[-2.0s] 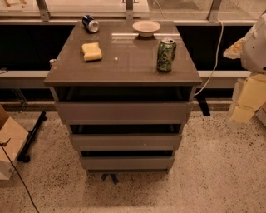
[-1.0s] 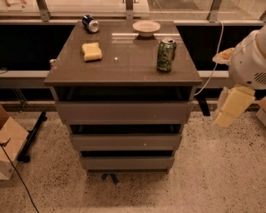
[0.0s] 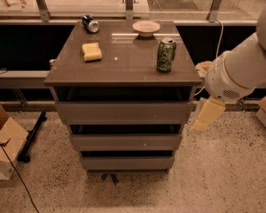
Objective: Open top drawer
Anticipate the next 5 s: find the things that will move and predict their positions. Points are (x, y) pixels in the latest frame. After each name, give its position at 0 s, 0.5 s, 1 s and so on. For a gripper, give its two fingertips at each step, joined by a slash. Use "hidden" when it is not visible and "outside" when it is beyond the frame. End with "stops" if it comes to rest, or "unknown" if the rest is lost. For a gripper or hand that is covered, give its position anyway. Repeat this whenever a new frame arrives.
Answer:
robot gripper with yellow fingers: (196, 67)/(196, 131) (185, 76)/(180, 137) (175, 82)/(167, 139) (171, 85)/(163, 139) (168, 86)/(157, 138) (166, 90)/(153, 137) (165, 92)/(150, 134) (163, 90)/(149, 129) (160, 93)/(148, 124) (157, 98)/(149, 120) (154, 102)/(150, 116)

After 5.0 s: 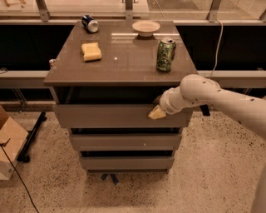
grey top drawer: (124, 109) (124, 110) (124, 110) (124, 111) (124, 112) (124, 114) (124, 114) (124, 115) (123, 116) (123, 119) (123, 121)
robot gripper with yellow fingers: (154, 102)/(150, 116) (154, 104)/(150, 118) (157, 99)/(149, 125) (160, 95)/(149, 130) (159, 102)/(151, 130) (157, 110)/(153, 129) (157, 111)/(154, 128) (158, 113)/(155, 134) (163, 108)/(155, 140) (165, 113)/(157, 152) (171, 121)/(155, 171)

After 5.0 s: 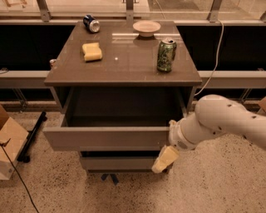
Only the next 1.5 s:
grey top drawer: (123, 121) (123, 126) (122, 131) (122, 134)
robot gripper with yellow fingers: (171, 121)/(155, 171) (171, 131)/(155, 172) (168, 143)/(158, 170) (165, 151)/(160, 167)

